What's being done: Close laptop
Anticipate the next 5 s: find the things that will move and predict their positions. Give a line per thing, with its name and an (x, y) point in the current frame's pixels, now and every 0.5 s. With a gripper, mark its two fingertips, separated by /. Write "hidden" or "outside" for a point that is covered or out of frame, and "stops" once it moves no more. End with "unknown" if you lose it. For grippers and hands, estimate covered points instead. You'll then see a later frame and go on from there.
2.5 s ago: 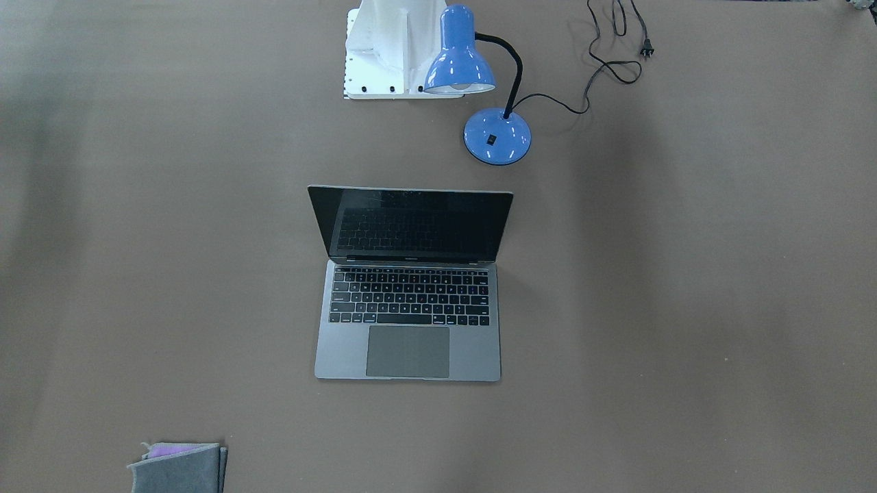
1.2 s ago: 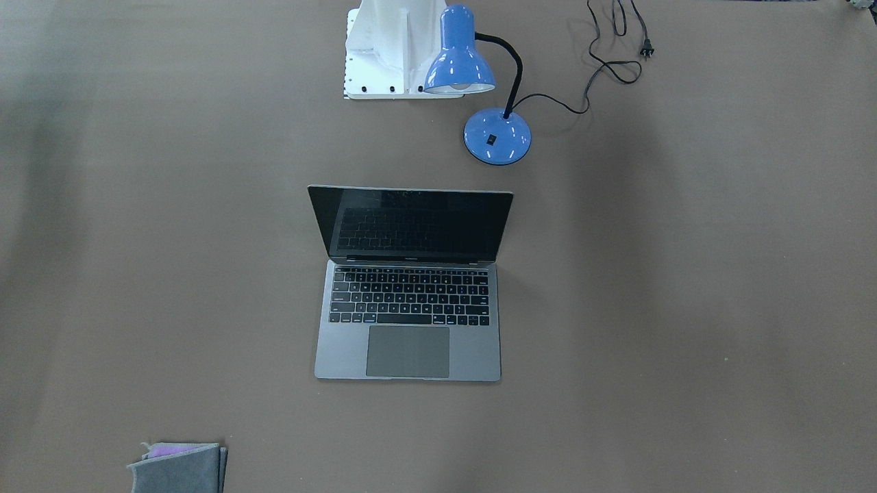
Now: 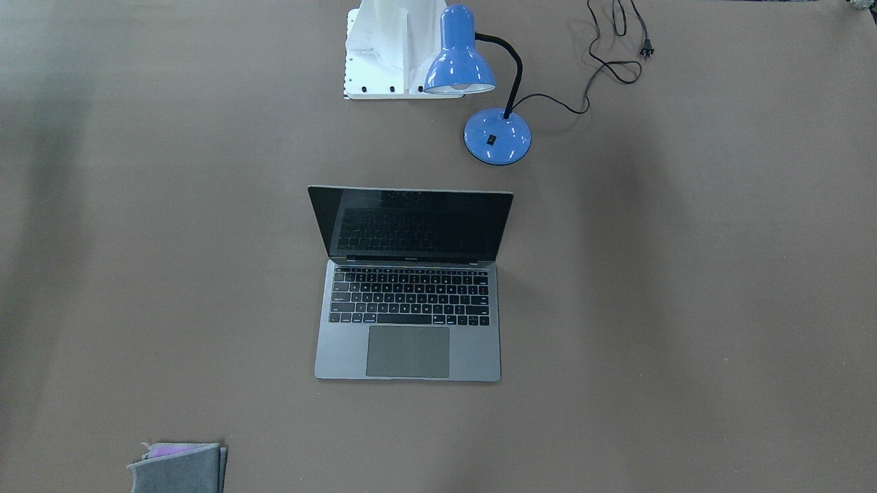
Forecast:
grey laptop: (410, 282) (410, 282) (410, 282) (410, 282) (410, 282) (410, 282) (410, 282) (410, 284) (410, 288) (409, 295) (409, 306)
robot's left gripper: outside outside (862, 232)/(811, 207) (714, 210)/(696, 198) (616, 178)/(616, 178) (561, 162)/(561, 162) (513, 163)/(513, 163) (492, 171)/(492, 171) (488, 180)/(488, 180) (487, 189)/(487, 189) (486, 217)/(486, 217)
robot's right gripper: outside outside (13, 185)/outside (66, 180)/(66, 180) (124, 164)/(124, 164) (228, 162)/(228, 162) (312, 155)/(312, 155) (346, 162)/(346, 162) (339, 193)/(339, 193) (330, 215)/(330, 215) (321, 230)/(321, 230)

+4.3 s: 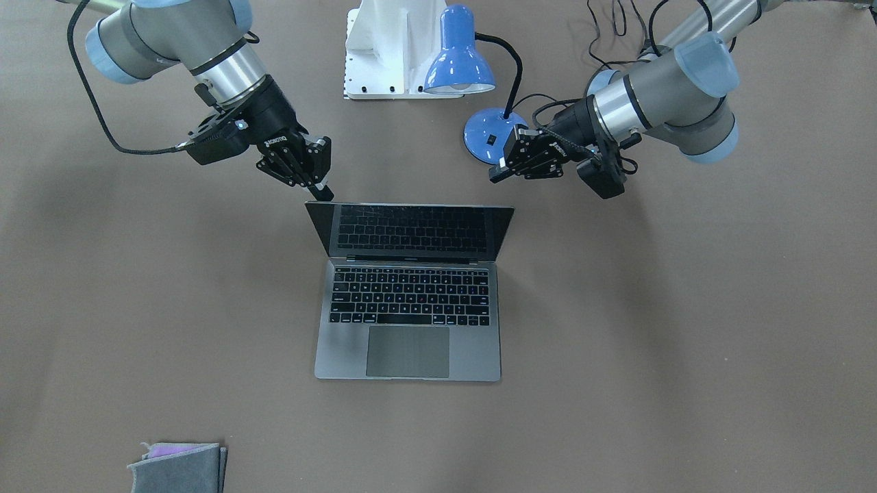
grey laptop: (410, 290) (409, 301) (409, 312) stops
robot's left gripper: (487, 183)/(487, 183) (486, 202)/(486, 202) (486, 234)/(486, 234) (485, 258)/(485, 258) (489, 308)/(489, 308) (501, 352)/(501, 352) (510, 367)/(510, 367) (525, 339)/(525, 339) (680, 299)/(680, 299) outside/(840, 253) outside
robot's right gripper: (334, 206)/(334, 206) (324, 224)/(324, 224) (323, 241)/(323, 241) (317, 269)/(317, 269) (319, 299)/(319, 299) (320, 333)/(320, 333) (321, 344)/(321, 344) (278, 336)/(278, 336) (124, 313)/(112, 313) outside outside

